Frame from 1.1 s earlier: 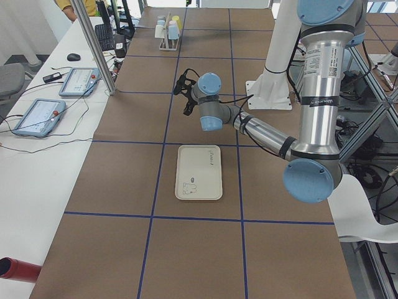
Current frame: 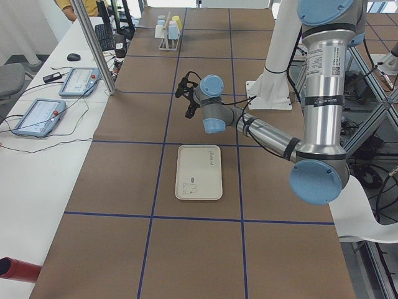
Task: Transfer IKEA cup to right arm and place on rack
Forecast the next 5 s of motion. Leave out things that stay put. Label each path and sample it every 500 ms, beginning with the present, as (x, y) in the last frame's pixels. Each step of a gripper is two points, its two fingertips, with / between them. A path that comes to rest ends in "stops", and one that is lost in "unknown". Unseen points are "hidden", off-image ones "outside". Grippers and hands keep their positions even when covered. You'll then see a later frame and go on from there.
robot's left gripper: (188, 116)/(196, 100) (177, 141)/(188, 128) (173, 176)/(183, 161) (174, 208)/(184, 190) (184, 238)/(194, 215) (188, 231)/(193, 206) (185, 229)/(190, 205) (183, 228)/(189, 204) (184, 229)/(190, 205) (187, 235)/(192, 210) (187, 236)/(192, 211)

